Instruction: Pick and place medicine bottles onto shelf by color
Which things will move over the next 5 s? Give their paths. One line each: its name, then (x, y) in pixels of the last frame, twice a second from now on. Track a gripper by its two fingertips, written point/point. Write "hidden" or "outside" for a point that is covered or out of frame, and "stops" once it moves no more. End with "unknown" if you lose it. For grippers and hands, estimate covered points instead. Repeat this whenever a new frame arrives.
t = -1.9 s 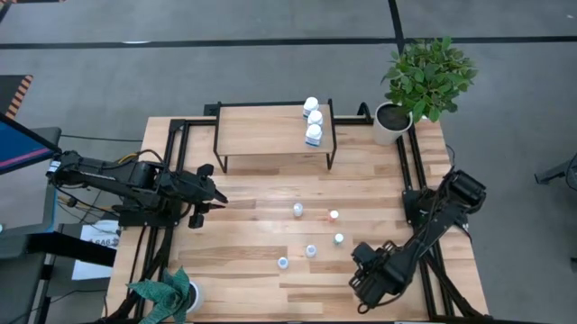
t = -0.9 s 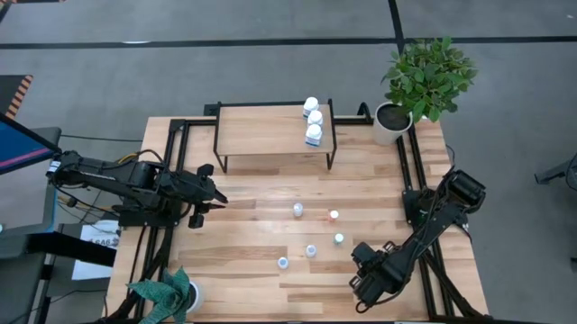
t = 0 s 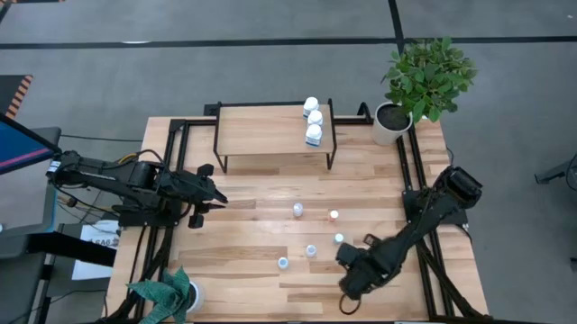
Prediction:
yellow bottle with white cap: hidden hidden hidden (280, 112) (260, 106) hidden hidden hidden hidden hidden hidden
robot's right gripper: (353, 270)/(357, 263) (310, 232)/(310, 224) (278, 152)/(279, 144) (280, 117)/(281, 109) (261, 106)/(263, 98) (267, 119)/(268, 112) (284, 133)/(285, 126) (288, 140)/(289, 133) (289, 143)/(289, 137) (290, 132)/(291, 125) (289, 133)/(290, 127)

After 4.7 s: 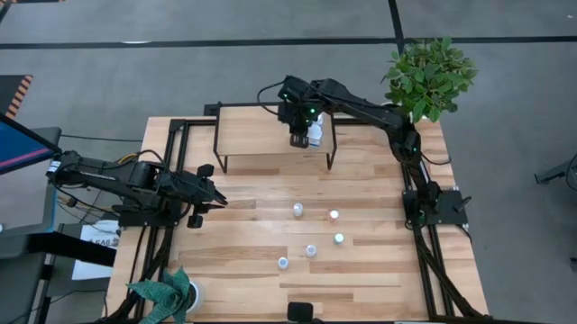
robot's right gripper: (290, 133)/(291, 126) (290, 132)/(290, 126) (288, 134)/(289, 124) (287, 133)/(289, 122) (295, 139)/(297, 127) (324, 184)/(323, 172) (346, 208)/(347, 198) (344, 225)/(345, 215) (339, 222)/(341, 213) (337, 219)/(340, 205) (335, 219)/(337, 205)

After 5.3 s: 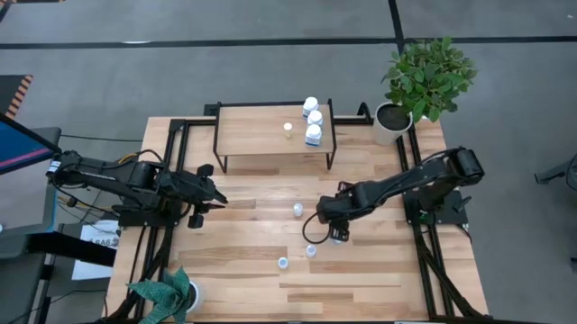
red bottle with white cap: hidden hidden hidden hidden (279, 153) hidden hidden (278, 134) stops
robot's right gripper: (334, 221)/(336, 208) (332, 222)/(334, 209) (331, 218)/(332, 212) (295, 189)/(294, 181) (282, 149)/(282, 142) (276, 139)/(276, 133) (277, 136)/(278, 130) (278, 134)/(278, 127) (278, 134)/(279, 126) (277, 136)/(278, 122) (276, 135)/(277, 120)

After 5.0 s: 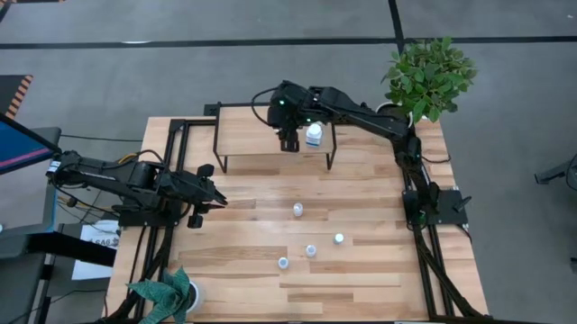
green bottle with white cap: (338, 239) (338, 239) (338, 239) hidden hidden hidden hidden hidden hidden (282, 152) (278, 146)
robot's right gripper: (276, 135)/(276, 120) (310, 173)/(311, 158) (337, 231)/(336, 215) (347, 243)/(350, 229) (342, 242)/(347, 229) (334, 245)/(338, 232) (334, 242)/(337, 233) (324, 236)/(325, 229) (290, 198)/(290, 190) (284, 154)/(285, 147) (274, 152)/(274, 145)

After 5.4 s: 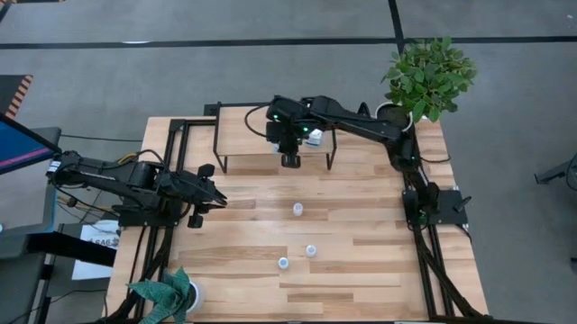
green bottle with white cap: (278, 146) (284, 143) stops
robot's right gripper: (278, 152)/(278, 145) (286, 144)/(286, 138) (289, 146)/(289, 140) (287, 147)/(288, 141) (287, 146)/(288, 137) (286, 145)/(287, 134) (293, 145)/(294, 134) (309, 166)/(309, 156) (341, 198)/(339, 188) (360, 217)/(360, 209) (350, 208)/(351, 201)

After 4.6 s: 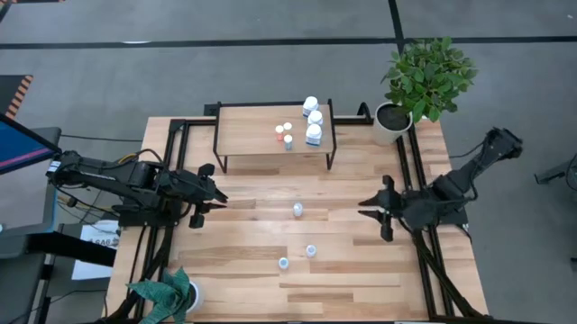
robot's left gripper: (228, 199)/(227, 206) (228, 199)/(227, 206) (228, 199)/(227, 206) (228, 199)/(227, 206) (233, 198)/(231, 205) (268, 198)/(267, 208) (293, 201)/(291, 219) (300, 203)/(299, 219) (302, 200)/(302, 216) (301, 201)/(301, 216) (303, 209)/(302, 215)
robot's right gripper: (358, 214)/(359, 206) (348, 205)/(349, 199) (343, 200)/(344, 193) (349, 199)/(349, 192) (356, 197)/(356, 189) stops

